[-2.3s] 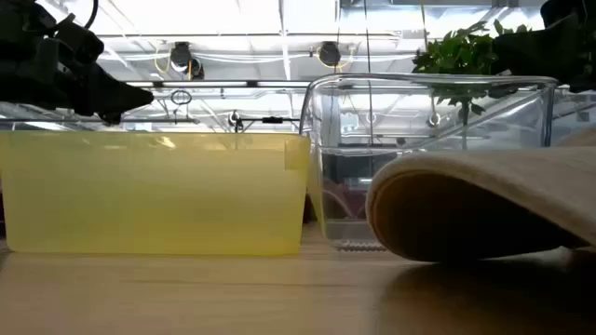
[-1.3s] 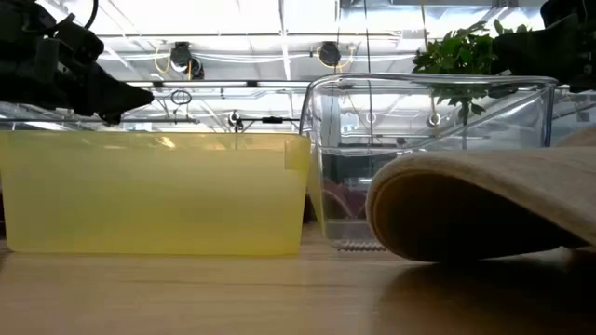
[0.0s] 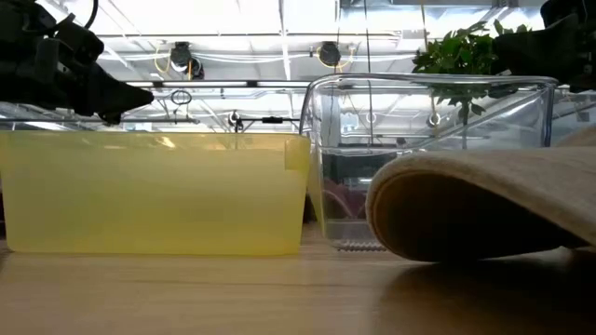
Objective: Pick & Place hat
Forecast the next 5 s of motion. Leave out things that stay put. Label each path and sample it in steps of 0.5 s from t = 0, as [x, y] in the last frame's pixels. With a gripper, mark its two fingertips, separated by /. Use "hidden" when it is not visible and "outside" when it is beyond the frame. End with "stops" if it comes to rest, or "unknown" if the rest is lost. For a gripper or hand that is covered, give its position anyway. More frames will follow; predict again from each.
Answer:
robot's right gripper: [489, 71]/[489, 71] [489, 71]/[489, 71] [489, 70]/[489, 70] [489, 71]/[489, 71] [489, 71]/[489, 71] [489, 70]/[489, 70] [489, 70]/[489, 70] [489, 62]/[489, 62] [482, 16]/[482, 16] [433, 38]/[433, 38] [424, 94]/[422, 91]

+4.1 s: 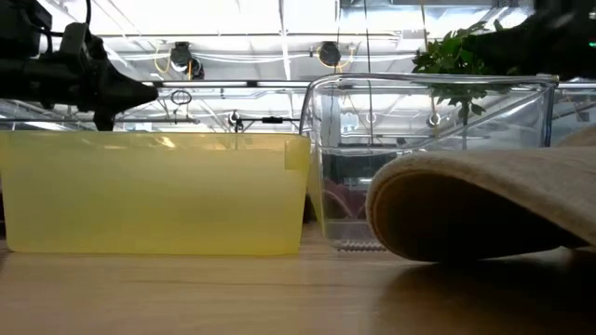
maroon baseball cap: hidden hidden hidden hidden hidden hidden hidden hidden [389, 149] [373, 70] [372, 51]
robot's right gripper: [462, 42]/[462, 42] [425, 43]/[425, 43] [424, 105]/[420, 103] [434, 148]/[426, 146] [431, 176]/[423, 173] [435, 192]/[427, 188] [437, 203]/[430, 199] [433, 203]/[431, 202] [405, 125]/[405, 125] [390, 40]/[390, 40] [408, 63]/[408, 63]

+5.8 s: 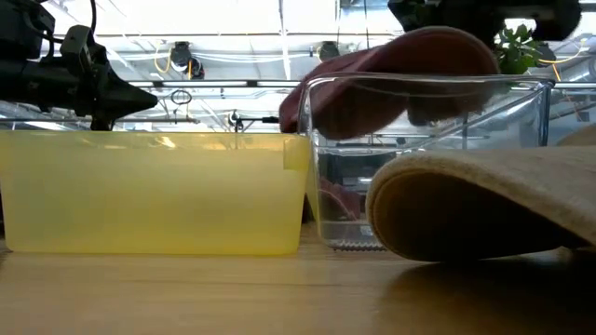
maroon baseball cap: [389, 84] [386, 83] [382, 82] [377, 91] [376, 116] [390, 135] [382, 149] stops
clear plastic bin: [426, 161] [426, 161] [426, 161] [427, 161] [432, 161] [441, 161] stops
robot's right gripper: [402, 83]/[402, 83] [399, 61]/[399, 61] [410, 73]/[410, 73] [400, 93]/[400, 93] [411, 114]/[411, 114] [432, 121]/[424, 118] [409, 75]/[397, 68] [413, 2]/[413, 2] [456, 28]/[456, 28] [472, 45]/[472, 45] [462, 81]/[462, 81]

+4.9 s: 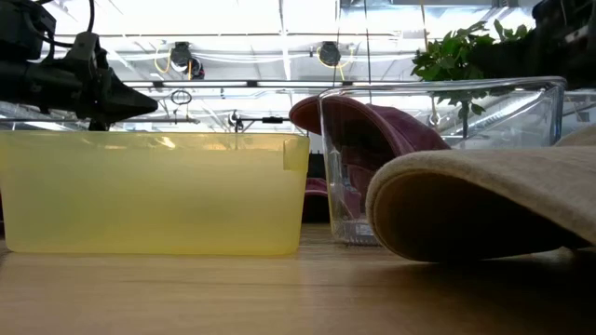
maroon baseball cap: hidden hidden hidden hidden hidden hidden hidden [254, 84] [285, 64] [330, 61] [359, 67]
robot's left gripper: [160, 105]/[160, 105] [167, 73]/[168, 72] [204, 82]/[205, 82] [212, 150]/[219, 144] [215, 187]/[218, 183] [218, 199]/[220, 198] [216, 165]/[216, 165] [254, 62]/[254, 62] [282, 40]/[282, 40] [344, 31]/[344, 31] [366, 31]/[366, 31]
robot's right gripper: [464, 74]/[464, 74] [462, 68]/[462, 68] [463, 59]/[463, 59] [464, 54]/[464, 54] [462, 64]/[462, 64] stops

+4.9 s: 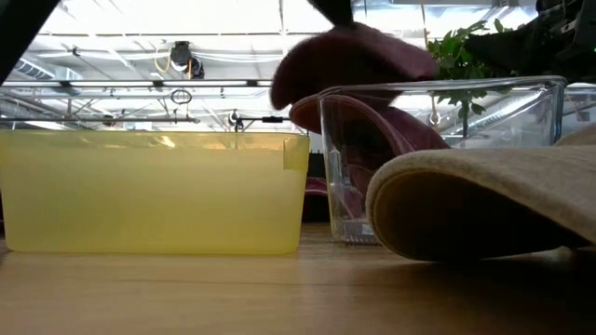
maroon baseball cap: [352, 65] [387, 73] [391, 114] [393, 106] [393, 106] [389, 112] [378, 124] stops
robot's left gripper: [356, 39]/[356, 39] [386, 45]/[386, 45] [384, 93]/[384, 93] [387, 86]/[389, 83] outside [451, 96]/[452, 96] [439, 149]/[439, 148] [442, 164]/[444, 164] outside outside outside

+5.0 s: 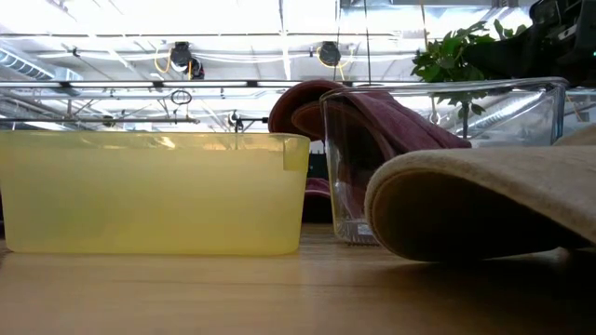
robot's left gripper: outside [205, 59]/[205, 59] [178, 89]/[178, 89] [173, 113]/[174, 112] [174, 112]/[174, 111] [174, 106]/[175, 105] [173, 113]/[174, 112] [173, 114]/[174, 113] [171, 122]/[172, 122] [169, 129]/[170, 128] [169, 129]/[170, 128]
robot's right gripper: [460, 78]/[460, 78] [460, 77]/[460, 77] [460, 77]/[460, 77] [459, 80]/[459, 80] [458, 88]/[458, 88] [427, 89]/[427, 89] [349, 103]/[349, 103] [304, 130]/[306, 133] [307, 178]/[310, 182] [309, 189]/[309, 192] [305, 170]/[306, 176]

